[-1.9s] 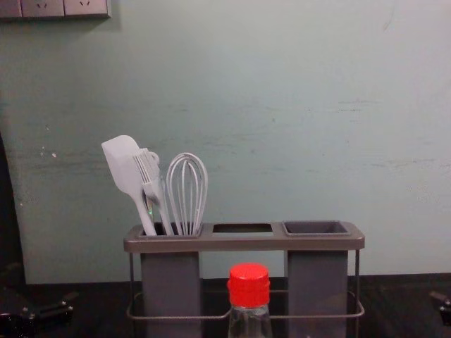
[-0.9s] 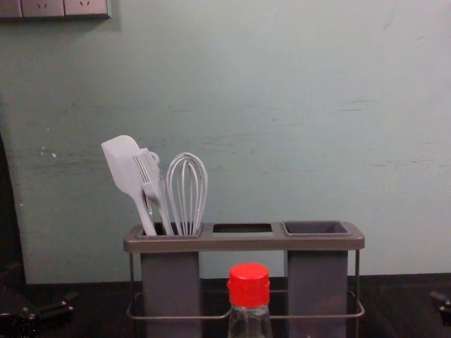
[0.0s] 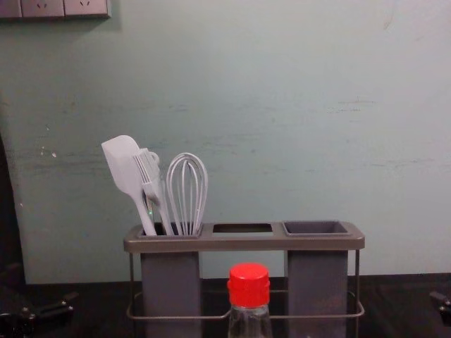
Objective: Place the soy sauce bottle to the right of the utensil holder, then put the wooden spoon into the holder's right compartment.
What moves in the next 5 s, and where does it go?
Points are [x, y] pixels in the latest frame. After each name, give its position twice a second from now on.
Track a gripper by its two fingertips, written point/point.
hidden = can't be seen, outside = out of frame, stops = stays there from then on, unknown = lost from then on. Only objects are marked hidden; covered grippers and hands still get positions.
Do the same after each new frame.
robot's right gripper: [437, 301]/outside [442, 271]/outside outside [437, 267]/outside [367, 305]/[394, 256] [304, 312]/[334, 265] [241, 313]/[276, 268] [216, 317]/[253, 273] [217, 313]/[253, 271] [225, 303]/[245, 278] [230, 297]/[244, 280]

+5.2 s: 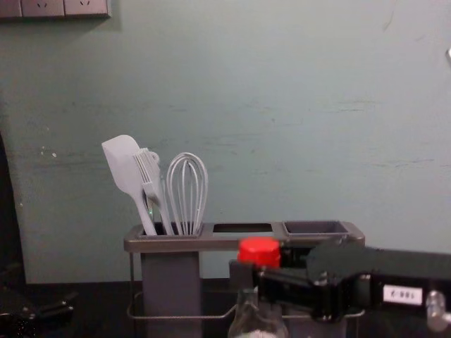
soy sauce bottle with red cap: [258, 293] [369, 279] hidden [430, 276] [419, 277] [401, 279] [397, 281] stops
robot's right gripper: [235, 275]/[249, 259] [325, 228]/[339, 215] outside [440, 226]/outside [394, 218]/[408, 211] [382, 227]/[397, 221] [382, 232]/[397, 226] [374, 236]/[403, 223] [371, 238]/[409, 221] [379, 202]/[418, 186] [335, 158]/[372, 139]

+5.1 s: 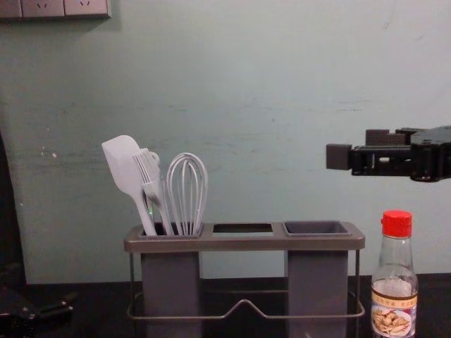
robot's right gripper: [330, 159]/[367, 141] [260, 260]/[298, 229] outside/[298, 320] outside outside outside outside outside outside outside outside

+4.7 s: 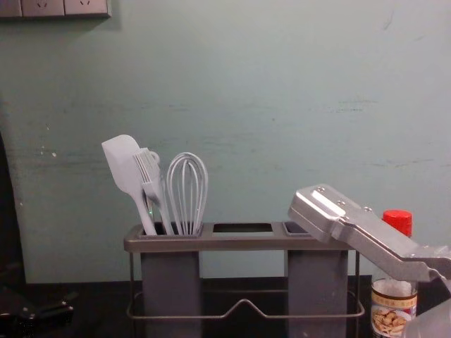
wooden spoon: hidden [292, 297] [336, 200] [323, 111] [304, 110] [288, 127] [289, 143] [299, 145] [310, 150] [314, 167] [312, 189]
robot's right gripper: outside [254, 314]/[297, 283] [269, 123]/[320, 106] [267, 54]/[316, 37] [255, 60]/[300, 45] [240, 81]/[283, 65] [240, 97]/[282, 80] [255, 97]/[298, 80] [273, 100]/[317, 83] [280, 112]/[324, 96] [276, 136]/[319, 120]

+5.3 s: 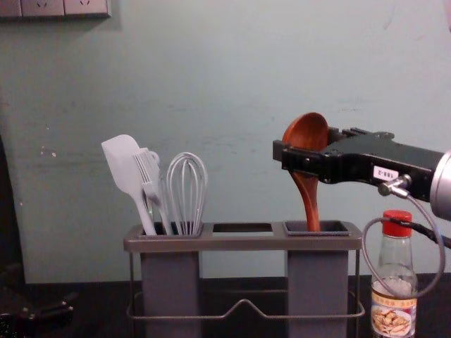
wooden spoon: [310, 204] [310, 219] [313, 228] [316, 234] [327, 240] [336, 242] stops
robot's right gripper: [278, 150]/[322, 135] [284, 168]/[328, 152] [290, 178]/[334, 162] [291, 184]/[335, 168] [287, 185]/[340, 166] [297, 147]/[355, 123] [364, 119]/[435, 93] outside outside outside outside

